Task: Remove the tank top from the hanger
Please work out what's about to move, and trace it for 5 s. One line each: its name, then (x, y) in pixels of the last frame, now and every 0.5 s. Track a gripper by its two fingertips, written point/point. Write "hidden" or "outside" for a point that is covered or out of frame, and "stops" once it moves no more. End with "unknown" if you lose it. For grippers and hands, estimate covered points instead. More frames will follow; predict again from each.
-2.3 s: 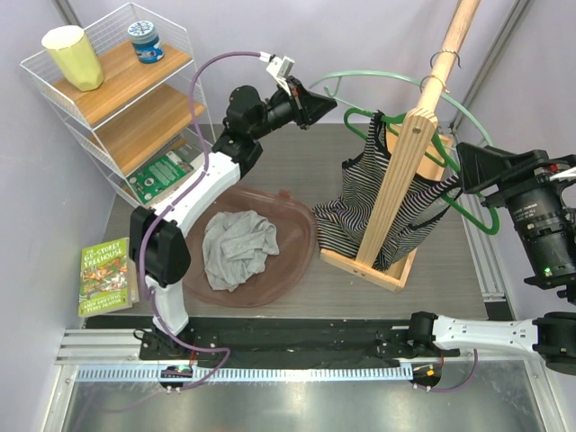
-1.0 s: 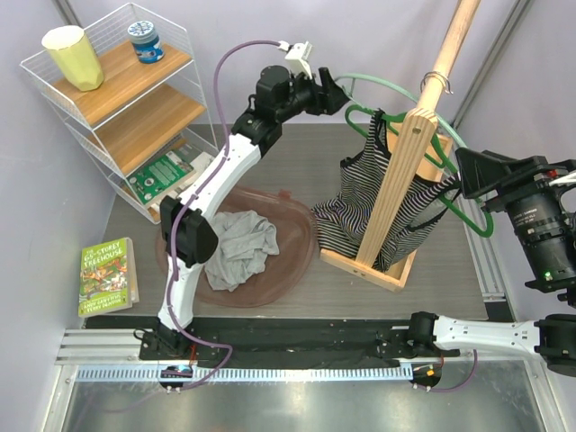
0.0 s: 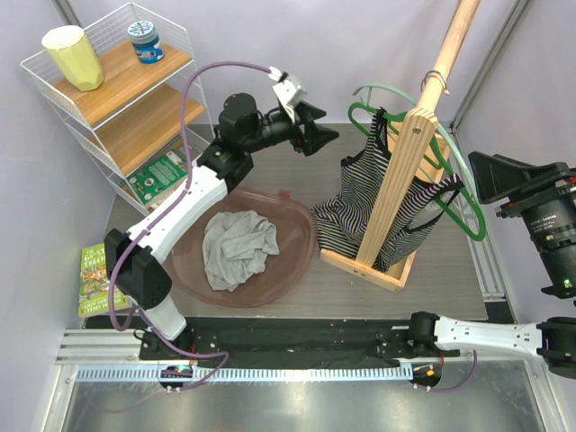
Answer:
black and white striped tank top: (383, 203) (383, 203) (383, 203) (383, 203) (384, 203) (384, 204) (383, 205) (382, 201) (377, 196) (371, 194) (355, 191)
dark green hanger with gold hook: (419, 158) (418, 158) (418, 158) (419, 159) (420, 159) (419, 160) (417, 162) (414, 160) (407, 149) (392, 140) (362, 128)
robot's left gripper: (327, 114)/(338, 132) (353, 115)/(363, 141) (358, 113)/(367, 131) (362, 98)/(373, 117) (376, 109)/(381, 122) (381, 106)/(387, 121) (385, 114)/(386, 116) (373, 116)/(373, 117) (362, 108)/(362, 110) (334, 107)/(335, 109) (292, 118)/(293, 120)
robot's right gripper: (466, 151)/(486, 154) (455, 152)/(476, 153) (453, 152)/(474, 153) (454, 152)/(475, 154) (459, 153)/(480, 154) (459, 153)/(480, 154) (459, 152)/(480, 154) (460, 151)/(480, 152) (460, 151)/(480, 152) (465, 153)/(484, 153) (412, 171)/(430, 155)

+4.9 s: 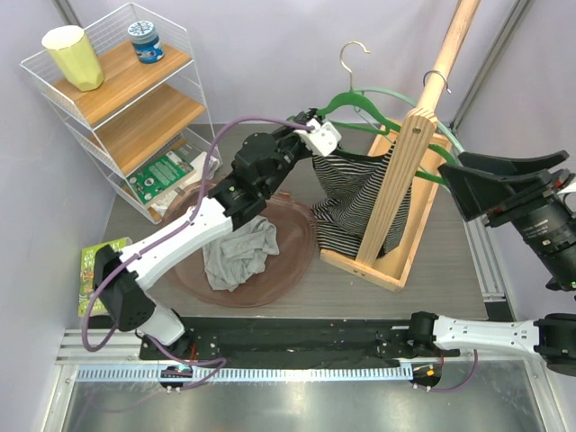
black and white striped tank top: (362, 193) (333, 183) (307, 184) (296, 183) (288, 182) (286, 177) (285, 172) (279, 178) (273, 180) (269, 185) (271, 188)
dark green hanger with gold hook: (371, 130) (331, 123) (292, 132) (279, 136) (277, 137) (270, 133) (257, 128) (243, 143) (237, 151) (234, 157) (241, 155)
pale mint green hanger: (419, 143) (420, 142) (421, 142) (422, 141) (423, 140) (422, 141) (423, 141) (423, 140) (422, 140) (424, 140) (438, 142)
robot's left gripper: (304, 115)/(305, 116) (254, 138)/(255, 139) (209, 163)/(211, 164) (201, 170)/(203, 171) (200, 173)/(202, 173) (196, 176)/(197, 177) (195, 179)/(196, 180) (181, 187)/(196, 194) (141, 194)/(176, 212) (162, 190)/(190, 208) (189, 185)/(204, 194)
robot's right gripper: (434, 163)/(452, 153) (336, 185)/(354, 163) (262, 171)/(288, 157) (261, 136)/(285, 139) (244, 141)/(264, 146) (236, 133)/(248, 138) (237, 132)/(237, 132) (224, 147)/(224, 147) (220, 158)/(220, 158) (216, 165)/(216, 165) (227, 164)/(227, 164)

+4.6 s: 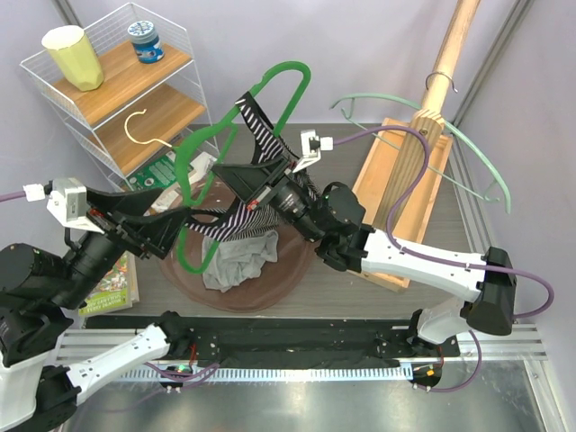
black and white striped tank top: (268, 185) (271, 189) (268, 187) (268, 186) (268, 187) (266, 193) (261, 214) (262, 219) (265, 219) stops
dark green hanger with gold hook: (233, 158) (243, 154) (246, 151) (247, 149) (246, 149) (242, 154) (225, 174) (230, 177) (234, 174) (235, 165) (237, 167)
pale mint green hanger: (424, 140) (440, 142) (437, 142) (443, 141) (437, 141) (442, 142) (438, 139) (439, 141) (436, 140) (441, 140) (437, 140)
robot's left gripper: (166, 188)/(192, 204) (189, 187)/(209, 200) (164, 209)/(185, 231) (196, 226)/(208, 239) (216, 236)/(217, 236) (210, 235)/(210, 235) (188, 230)/(188, 230) (189, 230)/(189, 230) (200, 223)/(200, 224) (203, 216)/(203, 217) (205, 215)/(205, 215)
robot's right gripper: (217, 165)/(217, 165) (228, 163)/(228, 163) (231, 158)/(231, 158) (231, 156)/(231, 156) (231, 157)/(231, 157) (231, 158)/(231, 157) (221, 174)/(238, 168) (230, 184)/(253, 167) (202, 184)/(229, 169) (202, 174)/(226, 165) (200, 161)/(226, 153)

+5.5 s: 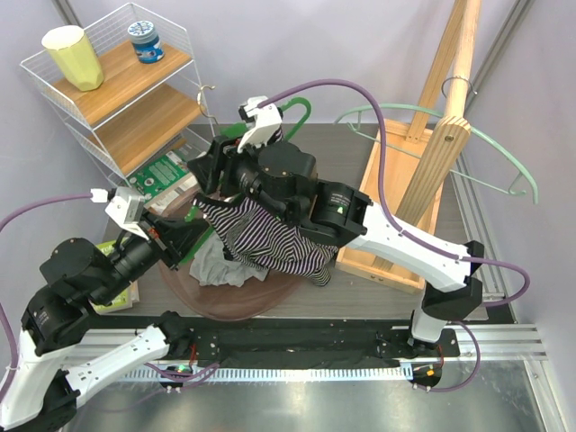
black and white striped tank top: (268, 219) (275, 207) (281, 199) (280, 202) (278, 203) (273, 212) (273, 214) (281, 211) (283, 219) (283, 227) (272, 202)
dark green hanger with gold hook: (239, 171) (250, 160) (257, 154) (251, 164) (250, 165) (269, 154) (275, 148) (275, 133) (261, 172) (276, 209) (309, 242)
robot's left gripper: (209, 220)/(209, 220) (193, 216)/(207, 232) (182, 226)/(193, 246) (228, 215)/(236, 233) (237, 223)/(237, 223) (213, 242)/(213, 242) (219, 264)/(219, 264) (236, 268)/(236, 268) (246, 238)/(246, 238) (255, 182)/(255, 182) (225, 91)/(225, 91)
robot's right gripper: (190, 165)/(209, 159) (197, 161)/(204, 159) (220, 156)/(226, 153) (213, 169)/(217, 167) (212, 172)/(217, 170) (231, 153)/(237, 151) (234, 141)/(240, 140) (234, 118)/(240, 118) (238, 146)/(241, 146) (259, 180)/(257, 181) (296, 205)/(291, 207)

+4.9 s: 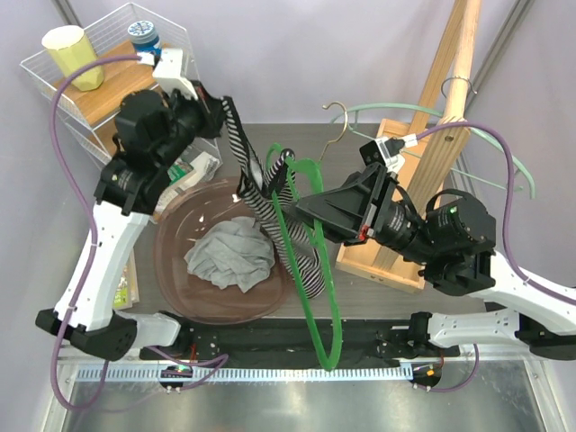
black and white striped tank top: (277, 207) (243, 177) (245, 210) (241, 239) (239, 243) (239, 244) (238, 242) (236, 238) (238, 244) stops
dark green hanger with gold hook: (308, 239) (317, 262) (340, 271) (274, 267) (255, 257) (254, 260) (260, 266) (280, 271) (275, 235) (279, 207) (281, 201)
robot's left gripper: (228, 103)/(228, 103) (198, 42)/(198, 42) (181, 126)/(181, 126) (173, 204)/(207, 205) (174, 210)/(193, 223) (223, 196)/(234, 206) (230, 189)/(230, 189) (201, 181)/(202, 181) (178, 202)/(206, 222) (227, 208)/(235, 232) (242, 223)/(246, 232)
robot's right gripper: (294, 201)/(290, 204) (302, 254)/(297, 254) (384, 283)/(374, 280) (231, 261)/(230, 261) (238, 234)/(237, 234) (231, 238)/(230, 239) (233, 243)/(232, 244) (261, 261)/(257, 262) (256, 217)/(257, 216) (250, 186)/(254, 188) (259, 174)/(263, 177)

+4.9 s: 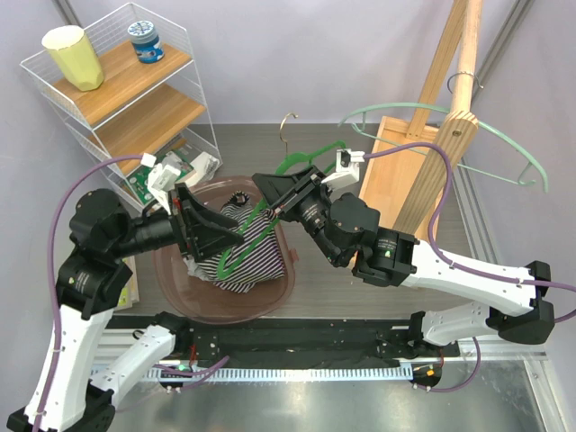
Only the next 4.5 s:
dark green hanger with gold hook: (280, 200) (289, 205) (295, 166) (319, 116) (375, 80) (422, 97) (427, 115) (436, 119) stops
pale mint green hanger: (445, 135) (438, 133) (442, 133) (444, 134) (444, 135) (440, 132) (440, 133) (439, 133) (433, 131) (433, 131)
robot's left gripper: (239, 221)/(245, 234) (241, 220)/(241, 221) (246, 175)/(246, 175) (274, 95)/(274, 95) (310, 63)/(310, 64) (355, 84)/(355, 84) (368, 99)/(368, 99) (365, 114)/(366, 119) (279, 114)/(297, 130) (250, 230)/(262, 246)
robot's right gripper: (258, 175)/(262, 177) (265, 185)/(276, 190) (330, 222)/(334, 218) (349, 290)/(339, 263) (365, 312)/(346, 278) (361, 312)/(343, 279) (351, 313)/(336, 281) (347, 307)/(334, 277) (306, 284)/(313, 260) (286, 276)/(305, 265)

